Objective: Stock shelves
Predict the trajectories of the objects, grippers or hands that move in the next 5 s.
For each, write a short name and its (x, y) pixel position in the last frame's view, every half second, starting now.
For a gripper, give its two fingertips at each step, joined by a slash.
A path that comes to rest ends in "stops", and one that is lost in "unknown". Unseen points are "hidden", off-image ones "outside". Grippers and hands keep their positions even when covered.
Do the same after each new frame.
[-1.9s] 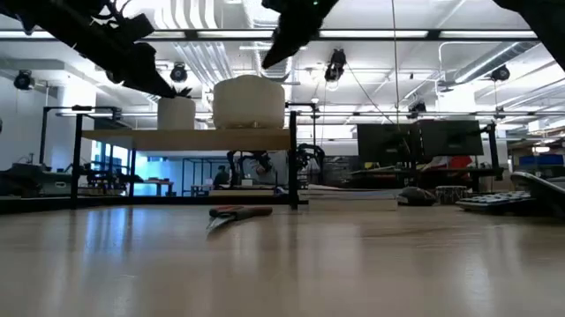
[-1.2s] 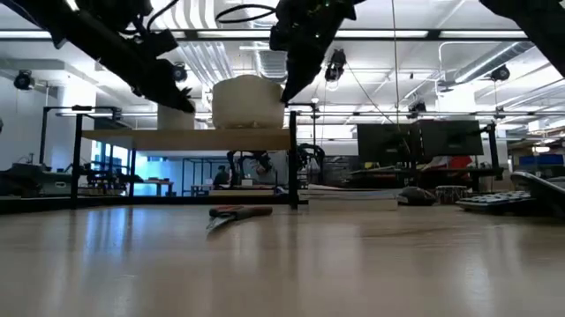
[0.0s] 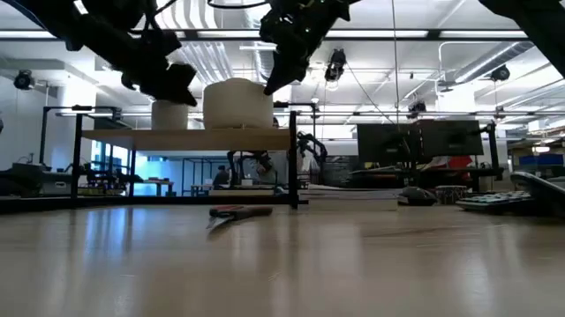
small plant in white pot: (169, 111) (169, 111) (165, 111) (161, 112) (158, 112) (153, 112) stops
left gripper: (196, 106)/(186, 103) (210, 111)/(186, 106) (200, 102)/(179, 99) (192, 96)/(173, 93) (182, 108)/(169, 102) (176, 106)/(162, 102) (197, 67)/(185, 66) (204, 38)/(196, 43) (204, 54)/(199, 62) (208, 84)/(200, 92) (211, 92)/(202, 99)
right gripper: (264, 93)/(267, 95) (264, 94)/(267, 96) (266, 96)/(269, 97) (267, 97)/(271, 99) (267, 97)/(271, 99) (271, 98)/(275, 100) (303, 92)/(307, 93) (338, 95)/(343, 97) (371, 118)/(376, 120) (390, 151)/(402, 152) (398, 176)/(420, 177)

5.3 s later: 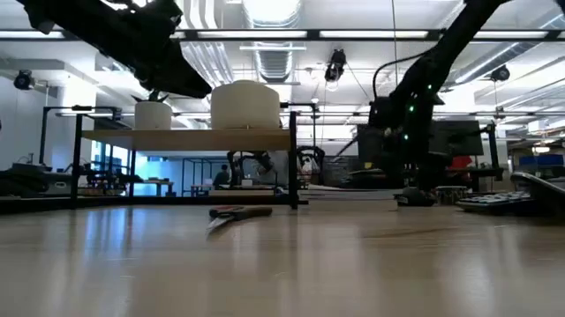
black computer mouse: (417, 196) (417, 196) (417, 196) (408, 164) (374, 136) (314, 131) (230, 138) (196, 177) (205, 180) (215, 197) (215, 199)
left gripper: (212, 91)/(203, 98) (212, 91)/(203, 99) (212, 92)/(203, 99) (208, 85)/(199, 94) (201, 60)/(194, 72) (197, 34)/(191, 49) (195, 25)/(189, 43) (195, 26)/(190, 42) (194, 40)/(189, 53) (193, 50)/(188, 62) (192, 53)/(186, 64)
right gripper: (402, 188)/(427, 189) (404, 191)/(425, 193) (406, 195)/(423, 196) (398, 165)/(413, 165) (367, 138)/(381, 133) (312, 132)/(324, 125) (229, 139)/(242, 133) (198, 178)/(211, 172) (207, 186)/(221, 180) (209, 203)/(223, 195) (197, 205)/(217, 194)

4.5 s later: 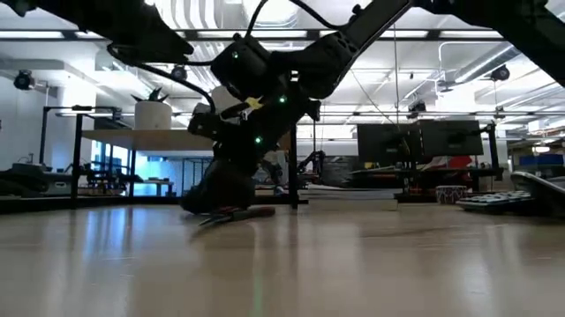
left gripper: (193, 50)/(188, 62) (192, 53)/(186, 64) (192, 56)/(185, 66) (192, 58)/(185, 69) (192, 58)/(185, 69) (192, 59)/(185, 70) (191, 60)/(184, 71) (190, 63)/(184, 73) (188, 66)/(184, 76) (187, 70)/(184, 80) (187, 74)/(182, 83)
right gripper: (209, 203)/(223, 195) (197, 205)/(217, 194) (196, 205)/(218, 193) (213, 203)/(229, 193) (216, 199)/(242, 195) (217, 199)/(239, 194) (227, 190)/(237, 186) (246, 174)/(252, 171) (272, 155)/(278, 152) (298, 135)/(303, 133) (352, 141)/(361, 138)

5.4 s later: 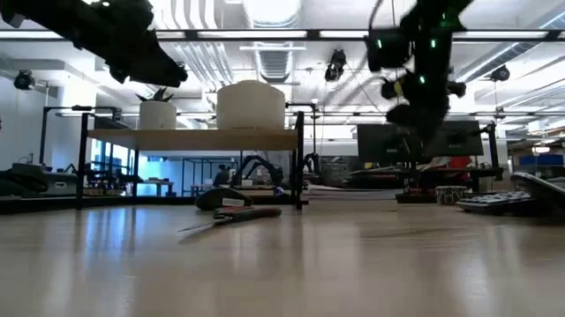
patterned tape roll: (451, 195) (451, 195) (451, 195) (451, 195) (451, 195) (449, 195) (443, 195) (434, 188) (411, 154) (357, 99) (289, 66)
left gripper: (187, 77)/(179, 86) (190, 90)/(183, 96) (186, 108)/(180, 112) (177, 130)/(172, 133) (179, 130)/(175, 132) (184, 122)/(180, 125) (185, 120)/(182, 123) (182, 124)/(179, 128) (182, 116)/(179, 120) (182, 94)/(176, 99) (176, 78)/(171, 84)
right gripper: (410, 158)/(424, 156) (415, 170)/(454, 170) (416, 171)/(462, 171) (420, 172)/(468, 172) (422, 179)/(472, 179) (423, 192)/(466, 192) (424, 197)/(459, 196) (418, 190)/(451, 189) (392, 153)/(426, 160) (338, 100)/(373, 105) (267, 64)/(304, 75)

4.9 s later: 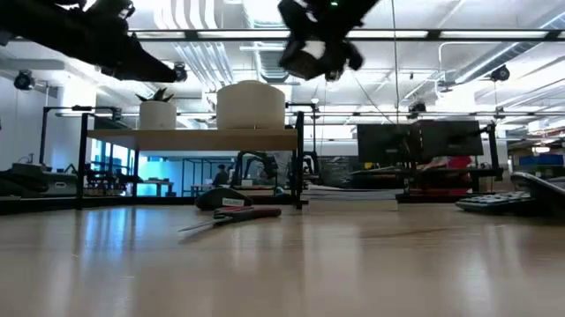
patterned tape roll: (303, 65) (232, 68) (210, 78) (188, 88) (180, 100) (183, 107) (186, 110) (184, 116) stops
left gripper: (177, 77)/(173, 83) (169, 85)/(165, 90) (166, 92)/(163, 97) (164, 100)/(160, 104) (165, 110)/(161, 113) (167, 115)/(164, 118) (171, 115)/(168, 118) stops
right gripper: (282, 64)/(319, 73) (209, 64)/(245, 80) (186, 75)/(222, 89) (163, 85)/(200, 97) (157, 96)/(192, 109) (161, 103)/(196, 115) stops

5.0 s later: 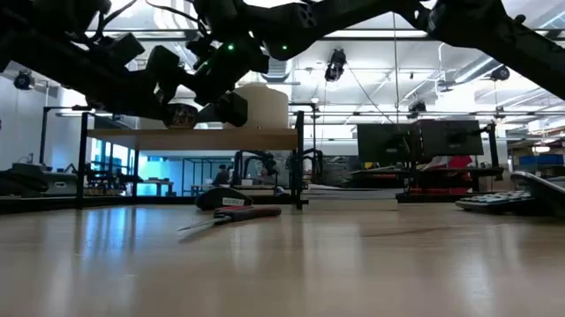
left gripper: (172, 117)/(169, 121) (174, 117)/(170, 122) (177, 114)/(173, 118) (178, 112)/(173, 116) (176, 111)/(171, 116) (175, 109)/(171, 113) stops
right gripper: (162, 104)/(196, 120) (162, 104)/(197, 120) (167, 105)/(202, 118) (172, 104)/(201, 116) (178, 102)/(198, 113) (180, 102)/(196, 111) (181, 103)/(194, 110) (181, 103)/(192, 108) (175, 103)/(192, 108) (173, 103)/(192, 106) (174, 97)/(194, 98)

